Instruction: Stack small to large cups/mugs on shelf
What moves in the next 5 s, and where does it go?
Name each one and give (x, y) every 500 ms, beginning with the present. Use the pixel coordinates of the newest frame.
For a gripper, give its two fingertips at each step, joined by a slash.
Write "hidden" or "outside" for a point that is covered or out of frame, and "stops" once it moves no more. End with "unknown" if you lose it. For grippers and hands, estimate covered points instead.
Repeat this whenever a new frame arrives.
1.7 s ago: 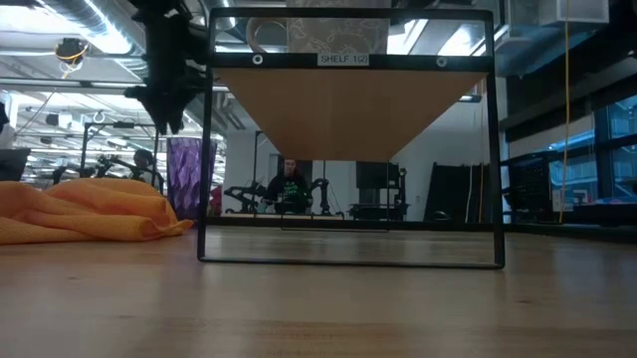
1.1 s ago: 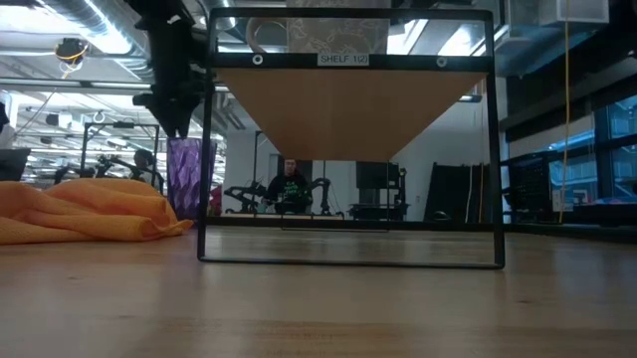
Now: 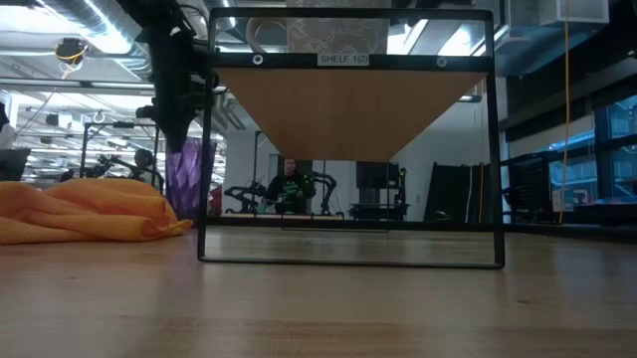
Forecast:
purple faceted cup: (190, 179) (229, 64) hidden hidden hidden hidden hidden hidden hidden hidden hidden
robot's left gripper: (181, 155)/(182, 155) (205, 84)/(205, 84) (264, 39)/(264, 39) (293, 49)/(293, 49) (304, 59)/(304, 59) (314, 69)/(314, 68) (314, 69)/(314, 68) (319, 65)/(319, 65) stops
robot's right gripper: (392, 13)/(405, 24) (401, 39)/(413, 49) (454, 67)/(468, 74) (486, 80)/(501, 88) (473, 98)/(488, 109) (474, 101)/(489, 110) (428, 78)/(440, 92) (406, 90)/(407, 92) (380, 97)/(380, 97) (370, 106)/(370, 107) (368, 115)/(368, 115)

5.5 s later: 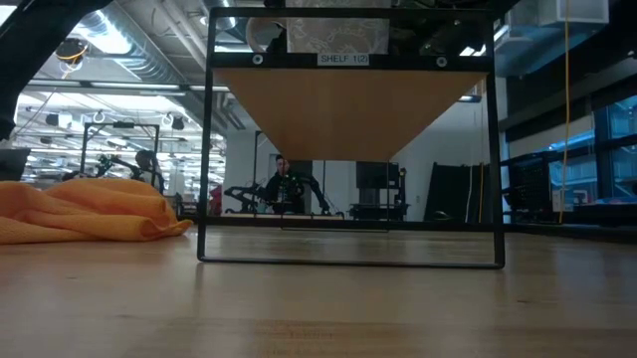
robot's left gripper: (319, 65)/(324, 60) (316, 58)/(321, 53) (289, 1)/outside outside outside outside outside outside outside outside outside
robot's right gripper: (368, 115)/(368, 115) (369, 116)/(369, 116) (371, 68)/(372, 69) outside outside outside outside outside outside outside outside

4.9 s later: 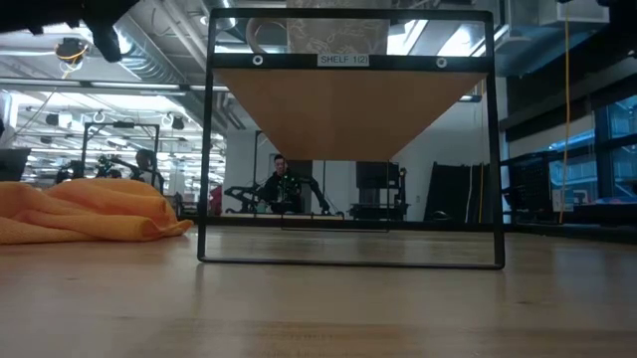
robot's left gripper: outside outside outside (163, 57)/(160, 49) (164, 79)/(161, 74) stops

